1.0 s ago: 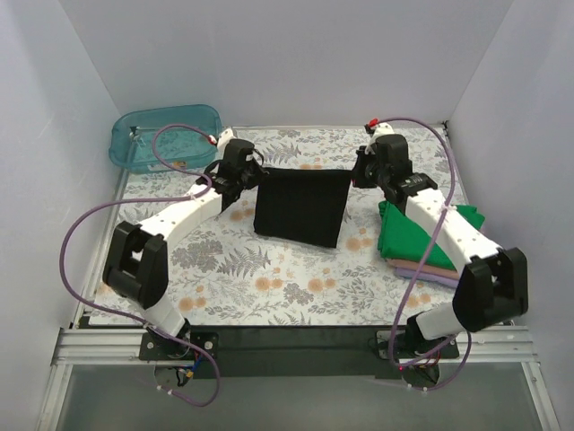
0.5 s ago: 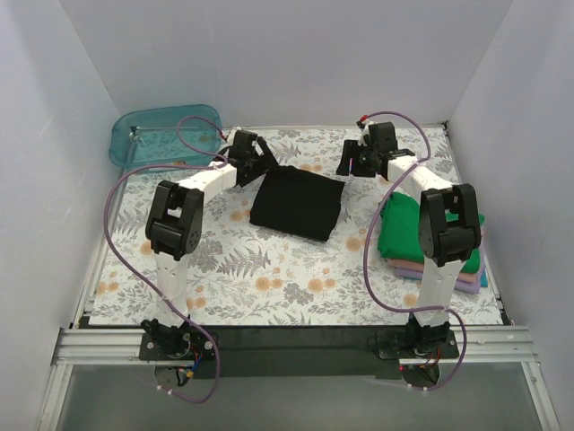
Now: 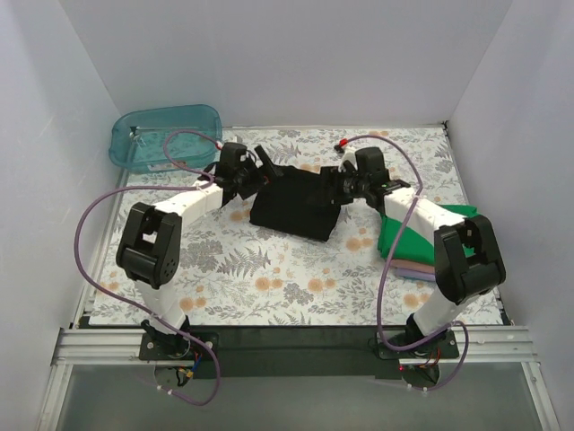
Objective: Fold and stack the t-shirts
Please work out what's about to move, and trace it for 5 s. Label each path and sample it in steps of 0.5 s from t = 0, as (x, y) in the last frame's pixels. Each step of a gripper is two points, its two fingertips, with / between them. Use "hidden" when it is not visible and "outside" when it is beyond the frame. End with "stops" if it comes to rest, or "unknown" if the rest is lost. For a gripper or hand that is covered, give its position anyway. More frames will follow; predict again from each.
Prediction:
black t-shirt: (298, 203) (294, 224) (297, 250) (300, 252) (300, 251) (295, 249) (327, 235) (396, 213) (408, 213) (417, 213) (422, 219)
robot's left gripper: (260, 189)/(282, 174) (265, 235)/(285, 220) (242, 283)/(264, 267) (221, 257)/(246, 238) (219, 266)/(245, 247) (217, 266)/(242, 247) (213, 266)/(238, 247) (212, 266)/(236, 246) stops
robot's right gripper: (308, 199)/(325, 197) (305, 232)/(322, 230) (315, 273)/(336, 266) (335, 246)/(362, 240) (331, 254)/(355, 251) (328, 247)/(328, 247) (362, 218)/(362, 218) (413, 190)/(413, 190) (435, 173)/(435, 173) (460, 200)/(460, 200) (456, 201)/(492, 205)

